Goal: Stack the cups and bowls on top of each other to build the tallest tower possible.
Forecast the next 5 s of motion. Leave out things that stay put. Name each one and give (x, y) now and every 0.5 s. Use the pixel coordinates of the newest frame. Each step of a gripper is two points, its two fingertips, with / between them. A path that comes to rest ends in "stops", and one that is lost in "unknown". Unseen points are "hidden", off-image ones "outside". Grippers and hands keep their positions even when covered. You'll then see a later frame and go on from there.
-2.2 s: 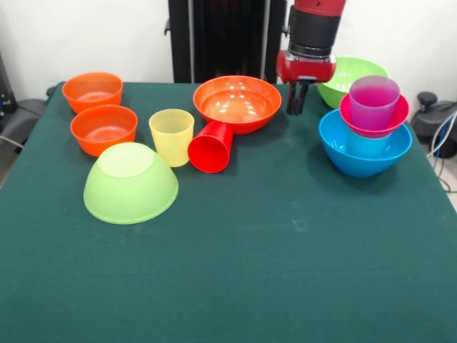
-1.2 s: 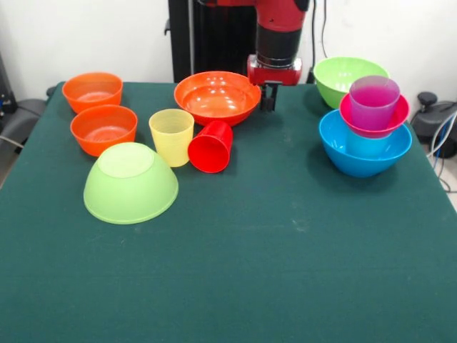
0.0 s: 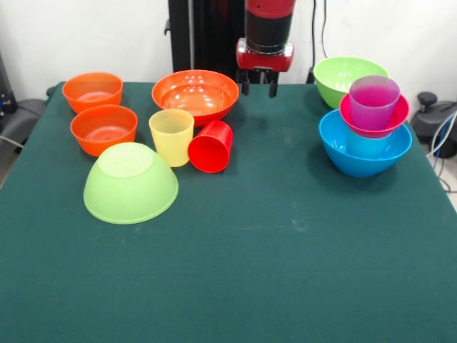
wide shallow orange bowl: (195, 97) (195, 97) (195, 97) (196, 97) (205, 87) (215, 75) (208, 83) (202, 96) stops
gripper: (270, 98)/(250, 96) (269, 92)/(248, 90) (256, 88)/(235, 86) (246, 89)/(226, 88) (250, 95)/(233, 96) (245, 95)/(241, 96) (240, 86)/(240, 86) (229, 72)/(229, 72) (219, 67)/(219, 67) (224, 69)/(216, 68) (234, 79)/(215, 76)

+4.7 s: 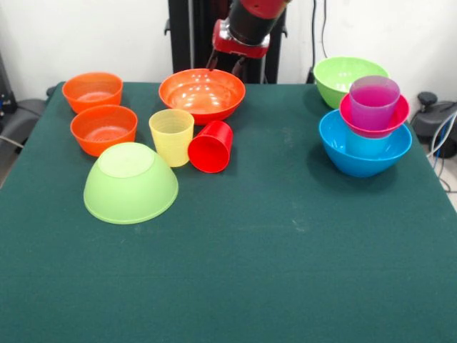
wide shallow orange bowl: (202, 96) (202, 96) (207, 95) (214, 94) (217, 94) (218, 94) (218, 94) (218, 94) (228, 92) (220, 80) (210, 72)
gripper: (232, 74)/(214, 70) (237, 84)/(218, 81) (246, 91)/(226, 89) (253, 91)/(234, 89) (256, 92)/(237, 91) (260, 90)/(241, 90) (268, 86)/(249, 86) (272, 87)/(253, 87) (270, 87)/(252, 87) (252, 86)/(249, 86) (247, 84)/(245, 84)

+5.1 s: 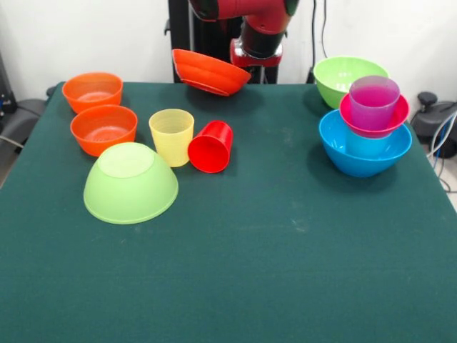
wide shallow orange bowl: (209, 72) (203, 84) (193, 74) (188, 76) (195, 75) (216, 72) (215, 77) (192, 86) (172, 84) (167, 82) (165, 82)
yellow cup: (172, 138) (172, 138) (172, 138) (172, 138) (172, 138) (172, 138) (171, 138) (163, 137) (181, 140) (177, 143) (177, 144)
red cup: (211, 147) (211, 147) (211, 147) (211, 147) (211, 147) (211, 147) (211, 147) (211, 147) (225, 148) (244, 149) (263, 147)
light green bowl: (131, 184) (131, 184) (131, 184) (131, 184) (131, 184) (131, 184) (130, 185) (126, 189) (119, 195) stops
gripper: (247, 84)/(245, 84) (243, 79)/(241, 79) (229, 56)/(229, 56) (222, 56)/(222, 56) (226, 56)/(226, 56) (246, 50)/(246, 50) (253, 55)/(253, 55) (227, 67)/(227, 67) (210, 64)/(210, 64) (205, 62)/(205, 62) (204, 61)/(204, 61)

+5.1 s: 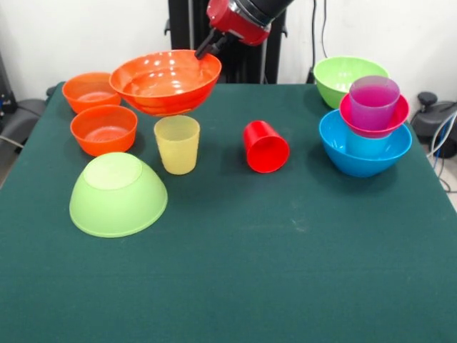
wide shallow orange bowl: (165, 82) (195, 104) (223, 115) (218, 121) (218, 121) (218, 121) (218, 121) (217, 123) (217, 123) (217, 123) (229, 124)
yellow cup: (177, 144) (174, 142) (188, 141) (190, 159) (196, 161) (192, 160) stops
red cup: (265, 147) (279, 145) (301, 146) (293, 144) (283, 141) (280, 141) (279, 141) (279, 141) (279, 141) (279, 141) (289, 143)
gripper: (204, 61)/(204, 61) (208, 64)/(190, 55) (204, 64)/(185, 54) (204, 64)/(185, 54) (204, 64)/(185, 54) (205, 76)/(185, 68) (212, 138)/(192, 134) (213, 144)/(192, 140) (213, 144)/(192, 140) (215, 144)/(195, 141) (225, 145)/(204, 142)

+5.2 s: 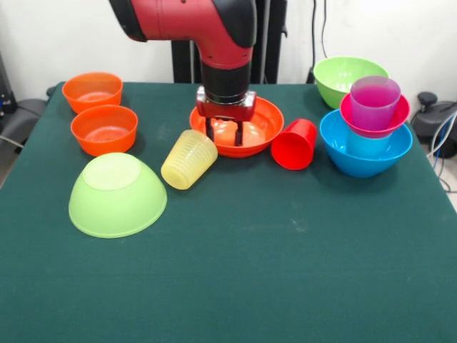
wide shallow orange bowl: (236, 125) (247, 126) (249, 127) (252, 128) (263, 129) (281, 131) (290, 133) (293, 134) (292, 134) (283, 133) (261, 133)
red cup: (294, 145) (303, 147) (305, 148) (308, 149) (320, 153) (338, 159) (347, 162) (350, 163) (349, 163) (342, 162) (325, 159)
blue bowl: (366, 143) (366, 143) (368, 143) (371, 143) (382, 144) (400, 145) (409, 146) stops
light blue cup: (368, 137) (369, 137) (370, 137) (374, 138) (385, 139) (404, 141) (413, 142) stops
small pink bowl: (375, 113) (376, 113) (377, 114) (381, 114) (393, 115) (412, 117) (422, 118) stops
translucent purple cup: (374, 102) (375, 102) (376, 103) (380, 103) (394, 104) (414, 106) (424, 107) stops
gripper: (235, 146)/(214, 144) (247, 148)/(226, 145) (247, 149)/(227, 146) (249, 149)/(228, 146) (260, 151)/(240, 148) (279, 154)/(258, 150) (287, 156)/(267, 151) (289, 156)/(268, 152) (290, 156)/(269, 151) (282, 155)/(261, 151) (259, 155)/(237, 152)

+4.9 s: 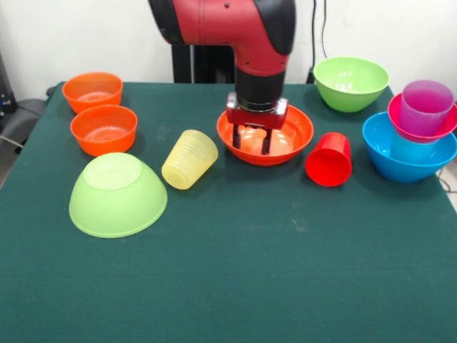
wide shallow orange bowl: (265, 133) (248, 132) (239, 132) (234, 133) (231, 132) (231, 131) (230, 131) (229, 131) (226, 133) (222, 136) (205, 148)
yellow cup: (190, 159) (189, 159) (187, 158) (185, 159) (182, 159) (181, 159) (181, 159) (181, 159) (180, 160) (173, 163) (152, 174)
red cup: (329, 160) (306, 154) stops
light green bowl: (117, 197) (117, 197) (117, 197) (117, 197) (116, 197) (116, 198) (116, 198) (116, 198) (114, 199) (107, 203) (82, 217)
gripper: (266, 155)/(245, 152) (248, 154)/(226, 152) (240, 154)/(218, 153) (236, 154)/(215, 154) (234, 155)/(212, 155) (234, 154)/(212, 155) (234, 153)/(212, 155) (234, 153)/(212, 155) (232, 154)/(211, 156) (228, 157)/(207, 160) (213, 167)/(191, 169)

